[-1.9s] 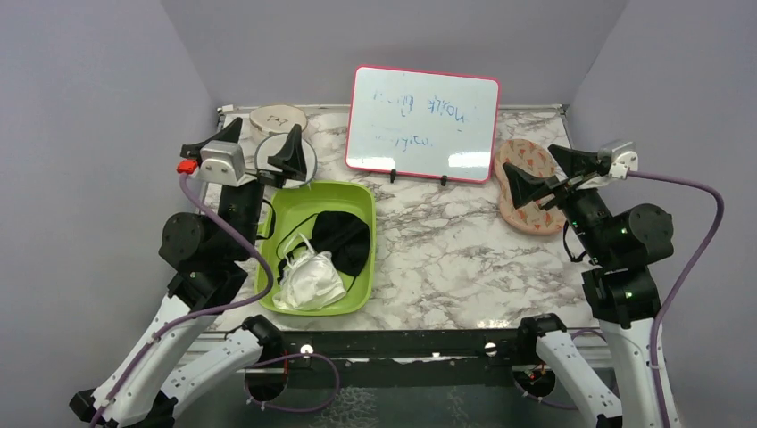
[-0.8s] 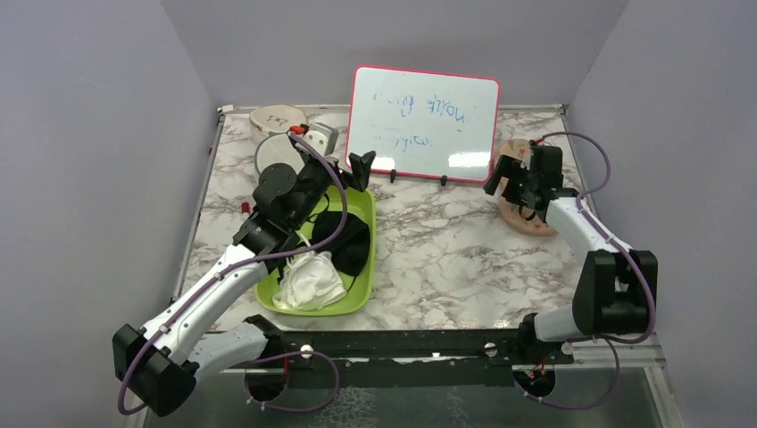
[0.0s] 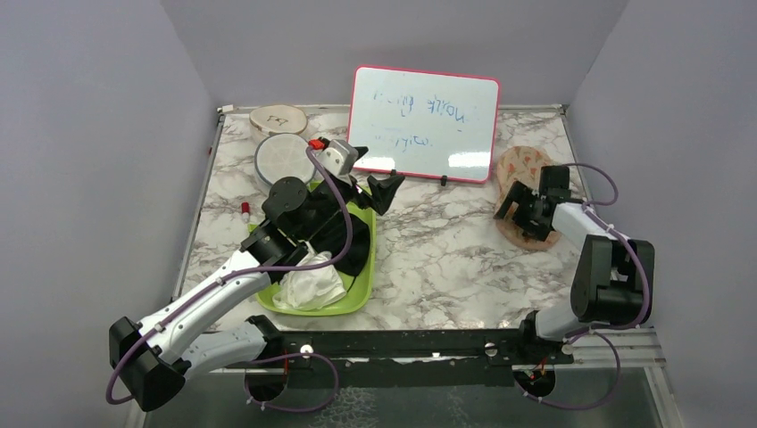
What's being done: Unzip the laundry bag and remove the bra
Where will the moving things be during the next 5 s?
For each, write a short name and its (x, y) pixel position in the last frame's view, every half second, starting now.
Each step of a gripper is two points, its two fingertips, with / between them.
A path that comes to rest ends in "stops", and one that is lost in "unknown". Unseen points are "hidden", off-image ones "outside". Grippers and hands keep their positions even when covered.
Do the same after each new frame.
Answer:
peach patterned laundry bag: (528, 197) (483, 272) (472, 275) (468, 273) (449, 252) (434, 227) (433, 223) (433, 223) (432, 222) (434, 208) (434, 214)
robot's left gripper: (369, 148)/(404, 175) (372, 151)/(406, 178) (378, 156)/(411, 181) (379, 159)/(413, 184) (382, 161)/(415, 185) (385, 162)/(418, 186) (388, 167)/(420, 189) (394, 172)/(425, 194) (404, 178)/(433, 203) (422, 215)/(431, 243) (439, 235)/(439, 255)
robot's right gripper: (495, 217)/(522, 234) (420, 257)/(444, 262) (444, 233)/(475, 238) (449, 280)/(479, 281) (407, 260)/(432, 263) (414, 232)/(440, 232) (474, 234)/(498, 252) (460, 249)/(471, 259) (460, 248)/(464, 252) (468, 224)/(469, 225) (467, 226)/(468, 227)

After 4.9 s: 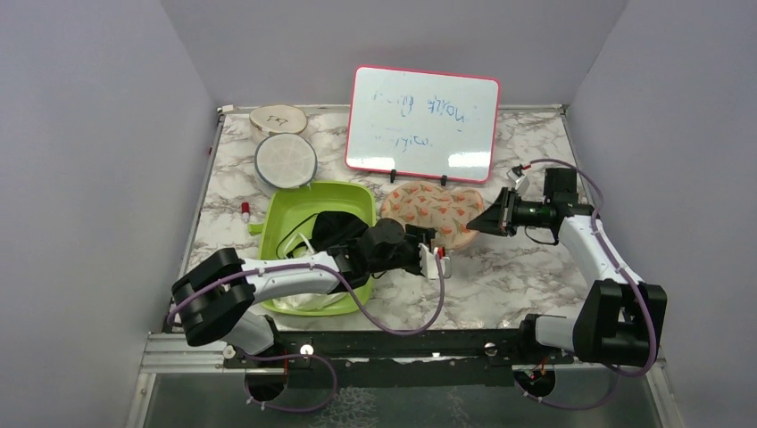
peach patterned laundry bag: (434, 214) (432, 215) (431, 212) (436, 214) (442, 220) (443, 225) stops
robot's left gripper: (438, 234)/(438, 254) (442, 241)/(443, 257) (442, 239)/(443, 242) (450, 227)/(452, 230) (452, 231)/(454, 234) (456, 234)/(458, 236) (462, 238)/(464, 240) stops
robot's right gripper: (468, 225)/(469, 226) (464, 226)/(465, 227) (462, 215)/(470, 218) (480, 192)/(502, 187) (467, 247)/(481, 213) (460, 255)/(463, 237) (459, 242)/(462, 229) (463, 238)/(466, 228) stops

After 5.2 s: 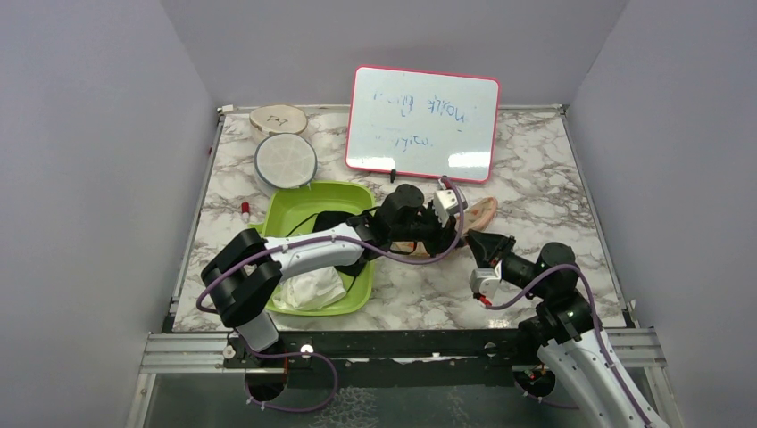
robot's right gripper: (467, 236)/(469, 230) (467, 238)/(469, 231) (469, 235)/(471, 229) (471, 233)/(474, 226) (472, 235)/(476, 223) (470, 236)/(473, 228) (467, 237)/(469, 231) (467, 236)/(469, 231) (471, 232)/(471, 230) (488, 212)/(489, 211) (487, 198)/(489, 197)

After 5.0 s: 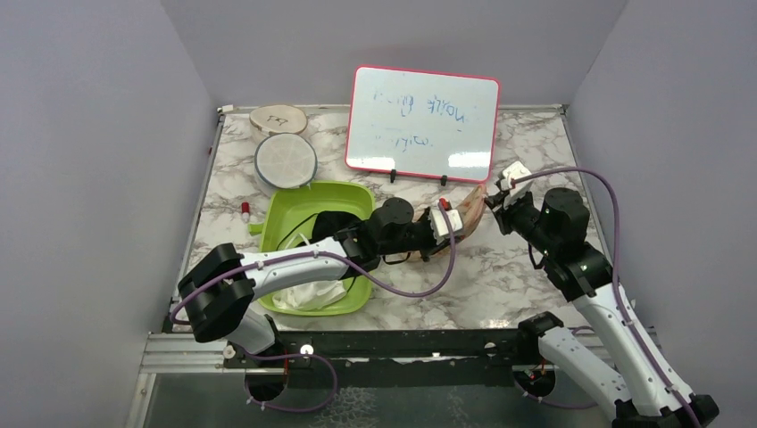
peach patterned laundry bag: (442, 223) (435, 230) (431, 232) (430, 232) (429, 230) (430, 233) (431, 235) (430, 239) (427, 238) (421, 238) (421, 228)
robot's left gripper: (459, 236)/(460, 239) (460, 231)/(470, 260) (461, 221)/(473, 234) (467, 225)/(470, 227) (464, 223)/(466, 224) (471, 244)/(472, 246) (470, 261)/(471, 263) (461, 285)/(462, 287) (446, 281)/(447, 283) (415, 276)/(417, 278) (405, 262)/(407, 264)
robot's right gripper: (487, 198)/(489, 197) (473, 210)/(475, 208) (472, 214)/(473, 212) (471, 216)/(472, 214) (480, 207)/(482, 207) (477, 229)/(478, 230) (485, 223)/(486, 223) (467, 208)/(468, 208) (457, 226)/(472, 228) (436, 261)/(451, 261) (435, 277)/(446, 276)

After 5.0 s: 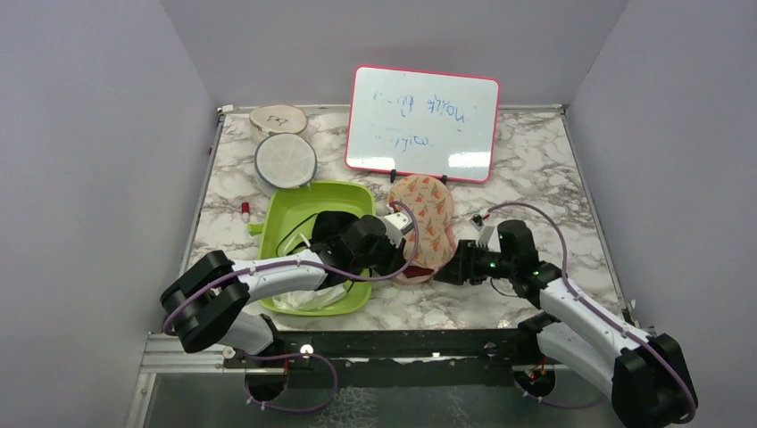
robot's left gripper: (405, 262)/(407, 264) (407, 262)/(408, 264) (407, 263)/(408, 265) (407, 264)/(408, 265) (407, 264)/(408, 265) (406, 264)/(407, 265) (417, 265)/(424, 274) (428, 264)/(431, 269) (424, 267)/(425, 269) (425, 268)/(426, 270) (423, 273)/(425, 275)
robot's right gripper: (435, 276)/(446, 276) (430, 276)/(438, 275) (428, 270)/(435, 269) (431, 272)/(436, 272) (434, 274)/(437, 274) (437, 271)/(438, 272) (435, 273)/(436, 273) (434, 273)/(435, 273) (434, 271)/(435, 271) (433, 265)/(434, 266) (429, 275)/(431, 277)

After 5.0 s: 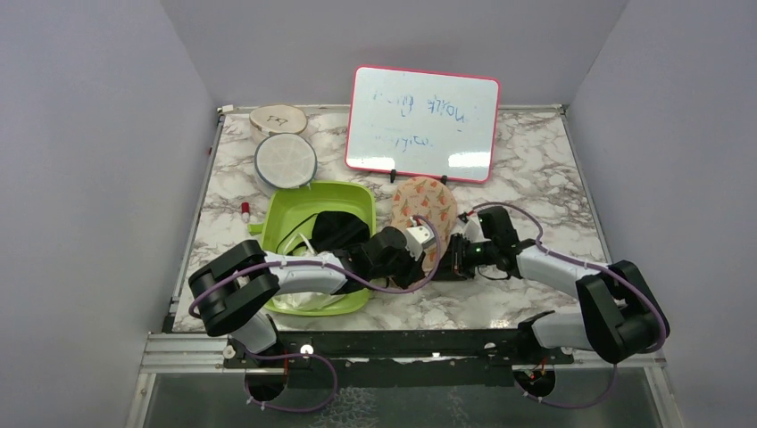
robot's right gripper: (429, 275)/(432, 277) (419, 274)/(429, 272) (424, 257)/(435, 244) (413, 299)/(413, 278) (421, 290)/(421, 272) (420, 282)/(421, 266) (416, 277)/(417, 262) (418, 272)/(420, 259) (420, 270)/(421, 263) stops

